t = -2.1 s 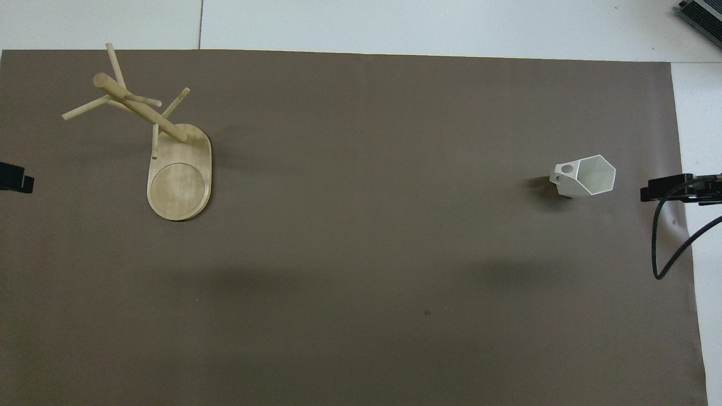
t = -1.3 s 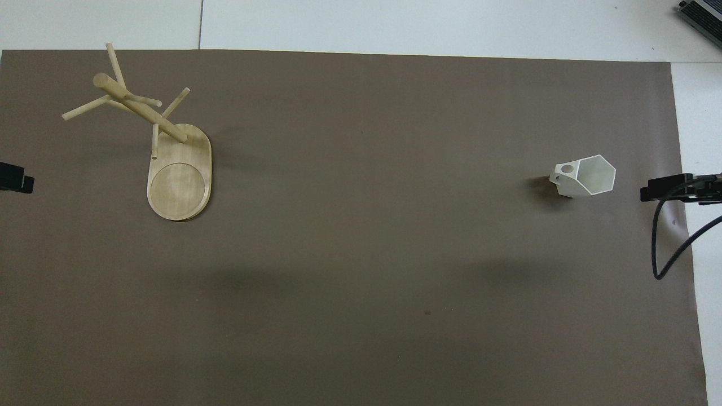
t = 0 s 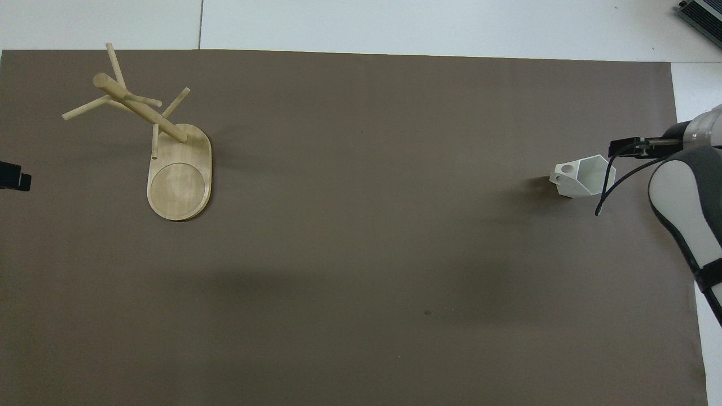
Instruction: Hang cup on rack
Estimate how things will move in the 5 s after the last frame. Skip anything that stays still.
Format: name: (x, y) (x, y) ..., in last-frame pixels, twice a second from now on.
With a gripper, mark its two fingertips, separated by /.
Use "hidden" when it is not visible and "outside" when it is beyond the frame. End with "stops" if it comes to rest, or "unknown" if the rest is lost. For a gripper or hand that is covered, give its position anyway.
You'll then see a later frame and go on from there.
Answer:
white hexagonal cup: (583, 177) (583, 177) (583, 177) (583, 177) (583, 177) (583, 177) (582, 171) (581, 170) (578, 167) (539, 149) (487, 136)
robot's left gripper: (21, 182)/outside (51, 185)/outside (26, 188)/outside (24, 196)/outside (27, 195)/outside (23, 197)/outside (22, 192)/outside (23, 193)/outside (26, 199)/outside (32, 202)/outside (44, 200)/outside
robot's right gripper: (662, 155)/(615, 153) (640, 163)/(596, 162) (638, 171)/(595, 172) (637, 172)/(595, 173) (624, 173)/(598, 173) (616, 172)/(600, 172) (609, 171)/(604, 171) (608, 169)/(603, 169) (595, 156)/(591, 156) (567, 149)/(564, 149) (509, 134)/(506, 135)

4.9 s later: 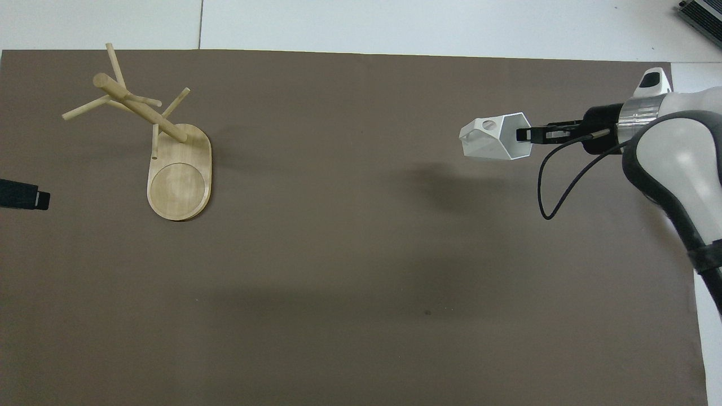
white hexagonal cup: (496, 136) (454, 135) (399, 140) (365, 149) (291, 157) (285, 160) (275, 172) (274, 174) stops
robot's left gripper: (40, 201)/outside (68, 204)/(12, 185) (85, 213)/(51, 167) (115, 213)/(99, 158) (153, 193)/(150, 140) (194, 190)/(195, 139) (227, 195)/(229, 144) (240, 216)/(241, 164) (258, 220)/(256, 169) (261, 216)/(258, 165) (269, 210)/(267, 171)
robot's right gripper: (524, 136)/(521, 136) (460, 135)/(457, 135) (413, 140)/(410, 140) (379, 149)/(376, 150) (323, 163)/(320, 162) (314, 169)/(310, 168) (309, 175)/(305, 174) (307, 178)/(303, 177) stops

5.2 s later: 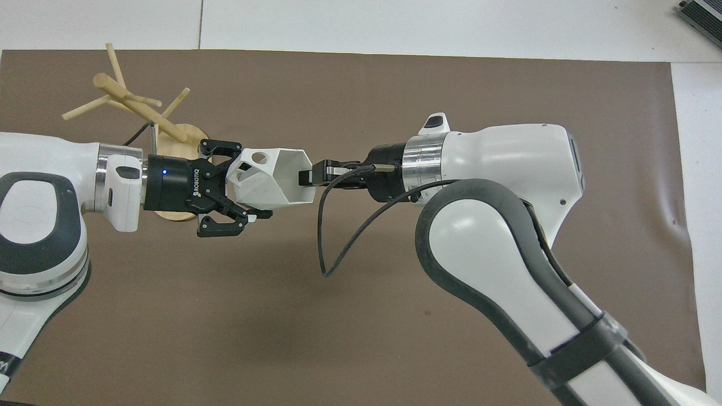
white hexagonal cup: (272, 179) (272, 179) (271, 178) (269, 177) (254, 169) (226, 150) (203, 134) (198, 126) (193, 122) (178, 117) (171, 116)
robot's left gripper: (269, 211)/(267, 172) (269, 211)/(267, 172) (269, 210)/(266, 171) (267, 209)/(264, 171) (255, 198)/(245, 164) (221, 177)/(206, 144) (204, 159)/(183, 130) (210, 156)/(185, 129) (207, 151)/(179, 129) (192, 144)/(161, 124) (189, 142)/(157, 125)
robot's right gripper: (305, 180)/(301, 180) (305, 180)/(300, 179) (312, 181)/(294, 179) (328, 180)/(291, 175) (357, 166)/(315, 171) (420, 136)/(375, 148) (490, 118)/(446, 129) (556, 137)/(512, 142) (602, 156)/(561, 164) (661, 177)/(618, 183) (686, 182)/(635, 186)

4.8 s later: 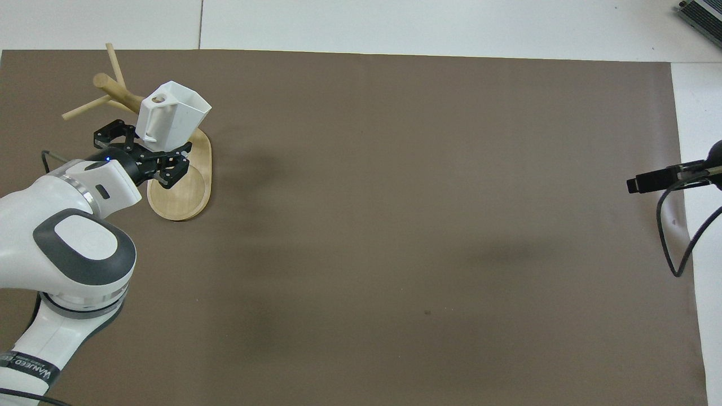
white hexagonal cup: (173, 116) (168, 115) (164, 114) (160, 113) (166, 117) (162, 118) (156, 118) (157, 115) (161, 111) (165, 111) (168, 111)
robot's left gripper: (187, 142)/(155, 124) (187, 141)/(155, 126) (182, 138)/(150, 125) (180, 136)/(147, 126) (193, 140)/(160, 134) (187, 139)/(155, 134) (182, 138)/(150, 135) (183, 140)/(141, 136) (177, 139)/(134, 136) (195, 142)/(155, 141) (194, 146)/(158, 144)
robot's right gripper: (685, 181)/(635, 188) (690, 182)/(635, 187) (693, 186)/(638, 191) (681, 190)/(625, 198) (681, 197)/(625, 204) (679, 198)/(624, 203) (681, 194)/(625, 199) (695, 178)/(637, 183) (709, 183)/(647, 189) (715, 194)/(654, 195) outside/(672, 202)

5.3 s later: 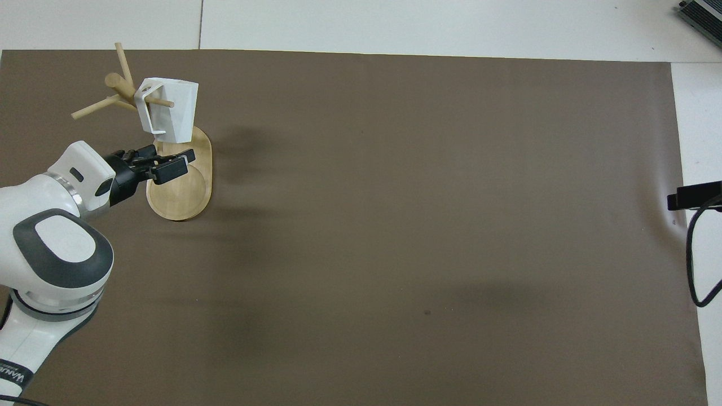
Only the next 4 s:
robot's left gripper: (178, 155)/(142, 149) (145, 162)/(107, 150) (100, 170)/(48, 157) (83, 196)/(25, 182) (90, 200)/(27, 184) (80, 195)/(17, 181) (79, 194)/(15, 181) (53, 193)/outside (51, 193)/outside

